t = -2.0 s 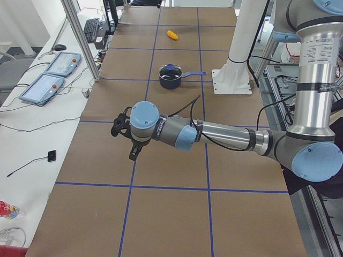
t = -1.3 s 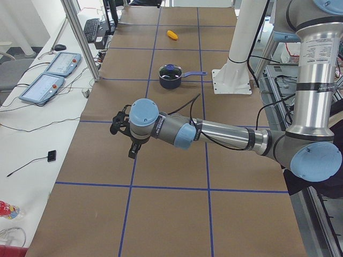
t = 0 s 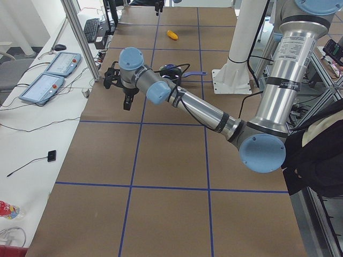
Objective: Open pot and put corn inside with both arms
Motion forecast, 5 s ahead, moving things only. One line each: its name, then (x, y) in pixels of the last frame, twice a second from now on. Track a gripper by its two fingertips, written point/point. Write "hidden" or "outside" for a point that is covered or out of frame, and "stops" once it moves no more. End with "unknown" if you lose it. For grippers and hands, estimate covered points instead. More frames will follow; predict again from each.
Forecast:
robot's left gripper: (128, 110)/(132, 94) (136, 89)/(138, 74) (146, 74)/(147, 62) (155, 68)/(156, 58) (161, 68)/(161, 59) (163, 68)/(164, 59) (165, 70)/(166, 62) stops
robot's right gripper: (156, 14)/(160, 11) (162, 18)/(166, 15) (167, 22)/(171, 19) (167, 27)/(171, 23) (165, 30)/(169, 25) (166, 31)/(170, 26) (166, 32)/(170, 27) (167, 33)/(171, 29) (167, 36)/(171, 31) stops

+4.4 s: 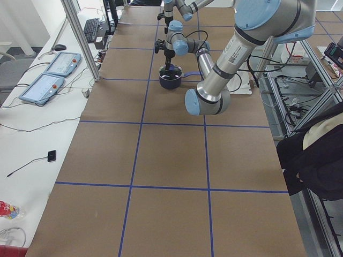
glass lid with blue knob: (170, 71) (170, 71) (170, 71) (170, 71) (170, 71) (169, 71) (168, 71) (166, 77) (161, 95) (158, 114) (158, 133)
yellow corn cob: hidden hidden hidden (172, 35) (172, 35) (170, 33) (166, 31) (164, 31) (164, 39) (165, 47) (169, 57)
robot's left gripper: (166, 73)/(166, 64) (166, 73)/(166, 64) (166, 73)/(166, 65) (166, 74)/(167, 65) (167, 73)/(168, 65) (169, 73)/(169, 67) (169, 70)/(170, 64) (164, 75)/(165, 68) (157, 90)/(160, 83) (154, 115)/(158, 108) (155, 135)/(160, 127)
robot's right gripper: (167, 36)/(171, 32) (167, 36)/(170, 33) (167, 36)/(169, 34) (167, 35)/(169, 33) (166, 34)/(168, 32) (166, 33)/(168, 32) (163, 31)/(165, 29) (156, 27)/(159, 26) (154, 35)/(157, 33) (157, 47)/(161, 45) (160, 58)/(164, 56)

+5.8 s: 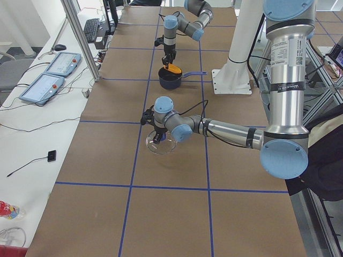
yellow corn cob: (174, 69) (173, 70) (172, 71) (171, 72) (170, 72) (169, 74) (168, 77) stops
robot's right gripper: (165, 67)/(169, 64) (167, 71)/(170, 68) (166, 72)/(169, 69) (163, 71)/(167, 68) (162, 71)/(165, 68) (159, 70)/(166, 65) (156, 68)/(163, 63) (154, 67)/(161, 62) (149, 64)/(157, 59) (146, 60)/(153, 57) (143, 56)/(150, 53)

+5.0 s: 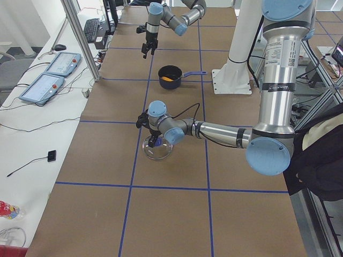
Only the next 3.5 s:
robot's left gripper: (153, 146)/(159, 134) (147, 144)/(153, 131) (133, 160)/(144, 145) (127, 178)/(139, 162) (126, 188)/(139, 171) (127, 194)/(139, 176) (128, 196)/(140, 177) (144, 195)/(155, 176)
robot's right gripper: (143, 57)/(150, 54) (137, 38)/(143, 35) (142, 19)/(145, 16) (149, 7)/(150, 3) (158, 4)/(159, 0) stops

